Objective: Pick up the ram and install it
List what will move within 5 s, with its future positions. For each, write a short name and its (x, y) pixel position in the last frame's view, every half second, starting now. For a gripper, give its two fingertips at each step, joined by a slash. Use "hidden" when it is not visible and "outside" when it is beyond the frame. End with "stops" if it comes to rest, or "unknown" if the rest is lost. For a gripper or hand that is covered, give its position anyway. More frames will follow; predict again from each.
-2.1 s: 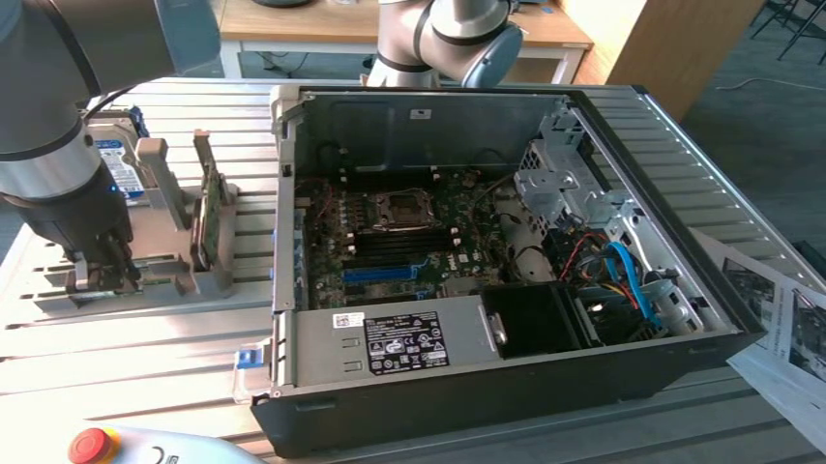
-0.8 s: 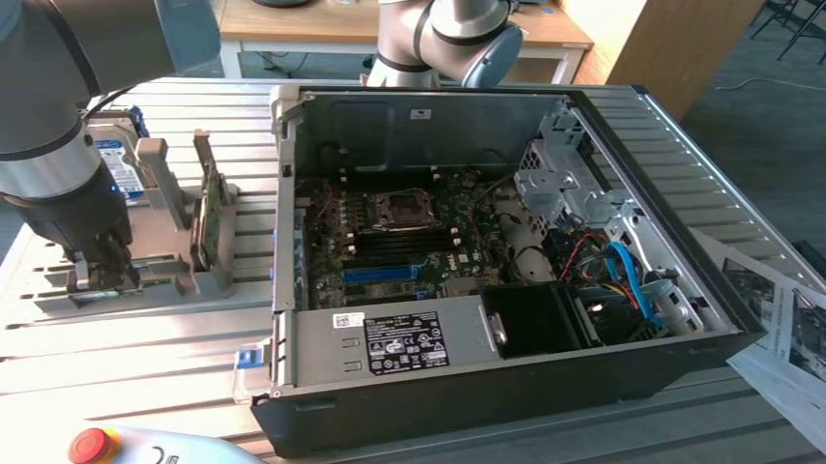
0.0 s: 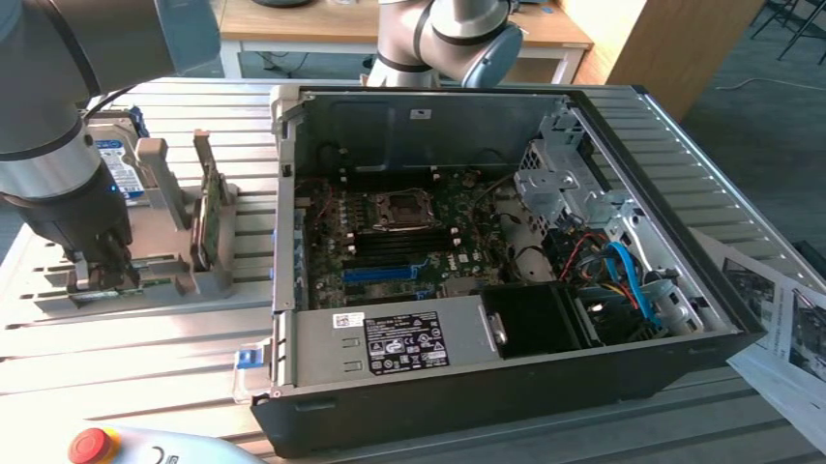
green RAM stick: (107, 291) (107, 291) (105, 289) (104, 286) (101, 283) (98, 279) (95, 276) (92, 273) (89, 268) (85, 263) (79, 258)
gripper: (130, 286)/(129, 287) (129, 286)/(129, 287) (128, 283)/(128, 285) (126, 281)/(126, 282) (125, 279)/(125, 280) (122, 275)/(122, 276) (120, 271)/(119, 272) (116, 267)/(116, 268) (113, 262)/(113, 263) (110, 257)/(110, 258) (106, 252)/(106, 253)

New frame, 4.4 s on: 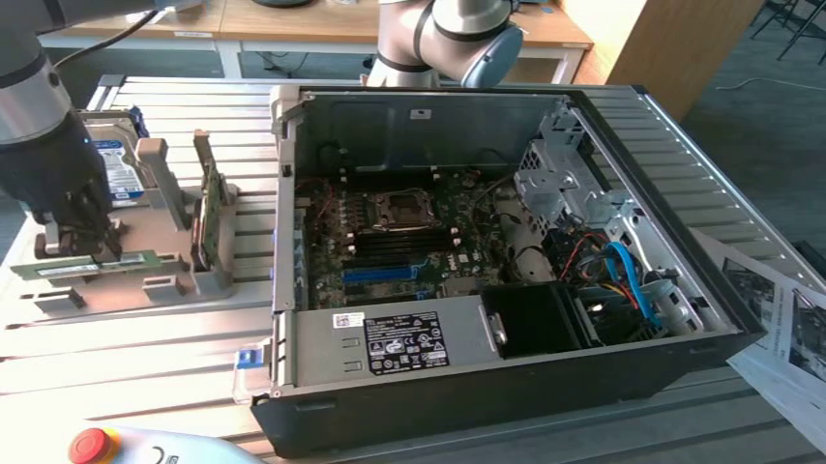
green RAM stick: (86, 264) (80, 259) (74, 254) (68, 249) (62, 243) (57, 236) (52, 229) (47, 222) (42, 215) (37, 209) (33, 203)
gripper: (110, 258)/(110, 259) (107, 253)/(107, 254) (104, 248)/(103, 249) (100, 242)/(99, 243) (96, 236)/(95, 237) (91, 229)/(91, 230) (85, 221)/(85, 222) (80, 213)/(79, 214) (75, 205)/(75, 207) (70, 199)/(70, 200) (66, 193)/(66, 194)

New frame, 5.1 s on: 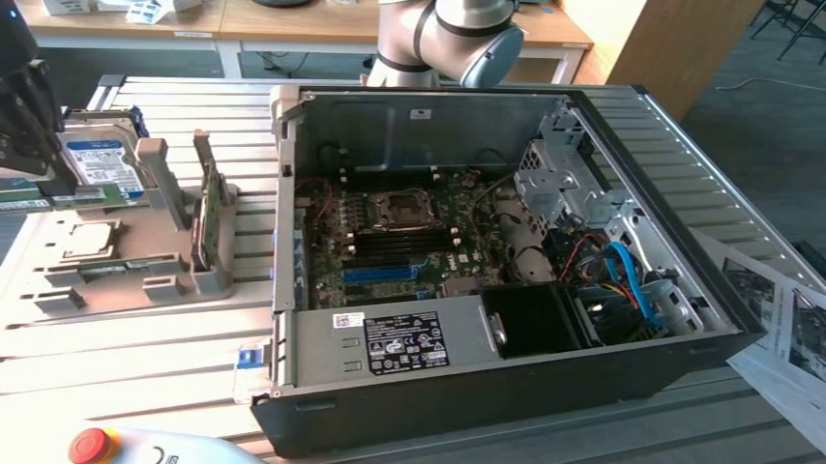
green RAM stick: (32, 202) (28, 197) (24, 191) (20, 187) (19, 186) (18, 185) (18, 183) (17, 182) (17, 182) (23, 182) (34, 182)
gripper: (66, 192)/(65, 193) (62, 186)/(61, 188) (58, 181)/(57, 182) (57, 179)/(56, 180) (56, 179)/(56, 180) (55, 177)/(54, 178) (53, 174)/(52, 175) (53, 174)/(52, 175) (54, 174)/(53, 175) (59, 174)/(58, 175) (67, 174)/(67, 175)

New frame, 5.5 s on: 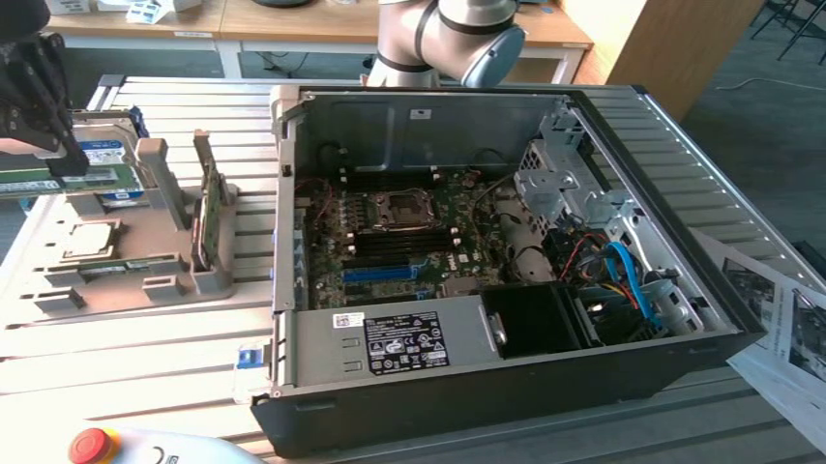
green RAM stick: (47, 182) (59, 182) (72, 182) (85, 182) (98, 182) (111, 182) (124, 182) (137, 182) (151, 182) (166, 182) (180, 182)
gripper: (79, 174)/(79, 175) (93, 174)/(92, 175) (106, 174)/(106, 176) (119, 174)/(119, 176) (132, 174)/(132, 176) (145, 174)/(144, 176) (157, 174)/(157, 175) (170, 174)/(170, 175) (183, 174)/(183, 175) (197, 174)/(196, 175) (211, 174)/(211, 175)

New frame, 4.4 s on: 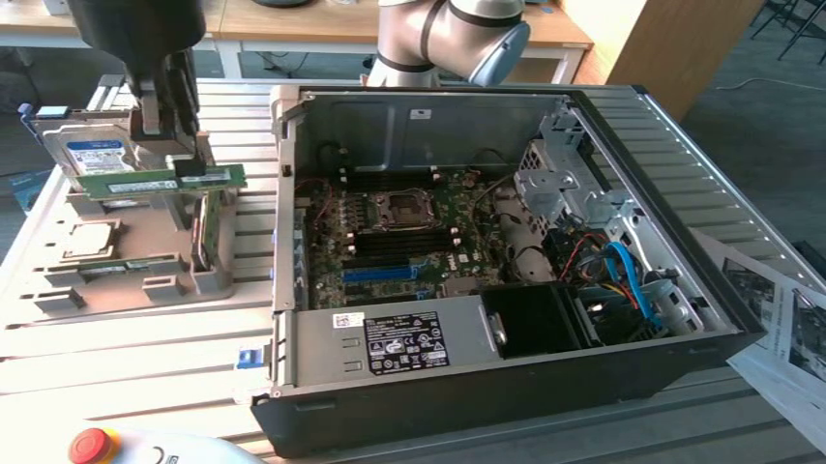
green RAM stick: (163, 182) (177, 182) (192, 182) (207, 182) (222, 182) (235, 182) (250, 182) (270, 182) (283, 182) (298, 182) (313, 182)
gripper: (194, 174)/(194, 175) (208, 174)/(208, 175) (221, 174)/(221, 175) (235, 174)/(235, 175) (249, 174)/(249, 175) (263, 174)/(263, 175) (278, 174)/(278, 175) (295, 174)/(295, 175) (311, 174)/(311, 175) (326, 174)/(326, 175) (341, 174)/(341, 175)

